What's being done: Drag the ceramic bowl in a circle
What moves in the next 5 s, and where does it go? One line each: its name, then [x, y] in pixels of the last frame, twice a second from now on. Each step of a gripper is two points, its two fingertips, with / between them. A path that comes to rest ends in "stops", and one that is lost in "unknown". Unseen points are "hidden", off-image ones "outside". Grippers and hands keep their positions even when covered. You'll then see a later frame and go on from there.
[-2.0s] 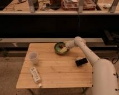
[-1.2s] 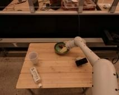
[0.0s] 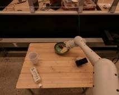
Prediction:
green ceramic bowl: [62, 48] [62, 48] [62, 48] [62, 48] [62, 48] [61, 48] [61, 49] [50, 53] [48, 58] [57, 58] [67, 56]
brown wrapped snack bar: [63, 47] [63, 47] [63, 47] [63, 47] [63, 47] [63, 47] [63, 47] [51, 51] [48, 55] [57, 56] [67, 54]
robot's right gripper: [61, 51]/[63, 43] [63, 54]/[64, 45] [64, 55]/[65, 46] [63, 58]/[63, 49] [63, 59]/[63, 49] [61, 58]/[61, 51] [60, 54]/[60, 53] [51, 58]/[50, 56] [49, 64]/[49, 63] [59, 67]/[58, 66] [69, 63]/[69, 61]

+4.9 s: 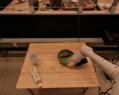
green ceramic bowl: [66, 57] [72, 51] [61, 50] [55, 55] [54, 59] [64, 59] [71, 53] [67, 48] [55, 49] [49, 56] [57, 54]
brown wrapped snack bar: [66, 55] [72, 49] [62, 48] [55, 53] [54, 57] [64, 57] [71, 52] [68, 47] [55, 48] [49, 55] [57, 53]
robot's right gripper: [68, 64]/[68, 63] [69, 56]/[69, 54] [59, 55]/[59, 53] [52, 59]/[52, 58] [56, 67]/[55, 66] [67, 66]/[67, 64] [73, 59]/[73, 57] [66, 53]/[66, 52] [56, 53]/[56, 52] [52, 61]/[51, 60] [61, 67]/[61, 66]

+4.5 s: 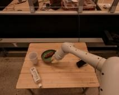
green ceramic bowl: [49, 56] [57, 54] [65, 53] [69, 51] [59, 50] [50, 55] [59, 58] [69, 58] [70, 52] [64, 48] [54, 50]
brown wrapped snack bar: [49, 55] [57, 53] [65, 51] [70, 50] [60, 49] [51, 54] [59, 57] [68, 56] [70, 51] [64, 47] [54, 48]
robot's right gripper: [52, 61]/[51, 60] [61, 67]/[61, 66] [70, 63]/[70, 61] [69, 56]/[69, 55] [59, 54]/[58, 53] [52, 60]/[51, 59] [58, 67]/[57, 66] [69, 65]/[69, 63] [70, 58]/[70, 56] [63, 53]/[63, 51] [53, 54]/[53, 53]

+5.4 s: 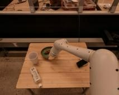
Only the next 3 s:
green ceramic bowl: [48, 53] [52, 59] [62, 56] [72, 53] [66, 48] [56, 48] [49, 51]
brown wrapped snack bar: [49, 52] [52, 58] [62, 55] [72, 52] [66, 47] [56, 47] [50, 50]
robot's right gripper: [49, 58]/[49, 56] [53, 65]/[52, 64] [64, 66]/[64, 64] [70, 58]/[70, 57] [65, 53]/[65, 51] [56, 52]/[56, 51] [50, 58]/[49, 57]

